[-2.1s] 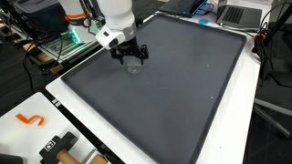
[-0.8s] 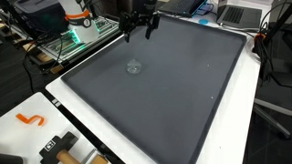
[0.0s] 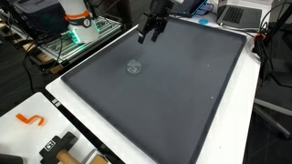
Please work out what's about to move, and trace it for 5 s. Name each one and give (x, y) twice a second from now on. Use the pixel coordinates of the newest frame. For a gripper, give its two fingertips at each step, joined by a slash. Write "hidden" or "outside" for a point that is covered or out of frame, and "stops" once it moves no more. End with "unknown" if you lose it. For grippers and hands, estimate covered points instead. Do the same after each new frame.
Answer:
gripper: (141, 43)/(153, 42) (141, 44)/(151, 43) (142, 45)/(152, 44) (143, 47)/(153, 46) (141, 49)/(154, 46) (131, 53)/(151, 47) (121, 62)/(144, 55) (119, 67)/(140, 59) (114, 68)/(132, 59) stops

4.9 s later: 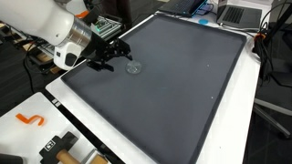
gripper: (114, 69)/(131, 59) (114, 70)/(131, 59) (119, 68)/(136, 56) (123, 63)/(140, 50) (126, 58)/(143, 46) (129, 48)/(143, 37) (130, 39)/(143, 29) (131, 37)/(144, 26) (131, 37)/(144, 27) (131, 37)/(144, 27) (138, 53)/(141, 40)

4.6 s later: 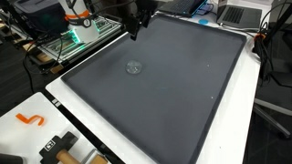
gripper: (133, 39)/(144, 28) (138, 56)/(140, 42) (135, 64)/(134, 51) (134, 65)/(131, 53) (135, 68)/(132, 56) (135, 71)/(133, 60) (135, 69)/(134, 65) stops

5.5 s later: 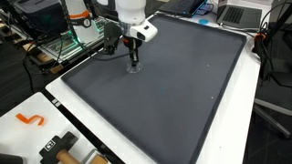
gripper: (134, 66)/(134, 65) (134, 65)/(134, 63) (135, 62)/(135, 61) (134, 60)/(134, 58) (134, 59)/(134, 58) (134, 60)/(134, 59) (135, 60)/(135, 58) (133, 53)/(133, 52) (131, 55)/(132, 53) (137, 52)/(137, 51) (135, 54)/(135, 52)

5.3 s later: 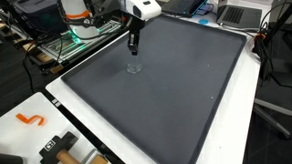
clear slime blob: (134, 65) (134, 65) (134, 66) (134, 67) (134, 69) stops
gripper: (135, 55)/(135, 54) (134, 56)/(135, 52) (132, 59)/(136, 49) (131, 59)/(136, 48) (131, 59)/(136, 47) (134, 48)/(139, 38) (146, 32)/(150, 24) (154, 29)/(158, 23) (156, 34)/(160, 29) (156, 38)/(161, 34) (155, 40)/(160, 36)

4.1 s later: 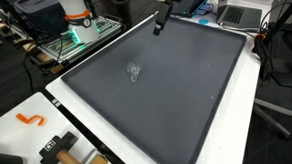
gripper: (156, 35)/(160, 30) (156, 38)/(161, 34) (155, 40)/(160, 36) (153, 41)/(160, 37) (145, 46)/(157, 40) (133, 56)/(151, 44) (117, 66)/(137, 50) (112, 68)/(129, 51) (112, 70)/(127, 52) (112, 69)/(126, 52) (111, 68)/(124, 51)

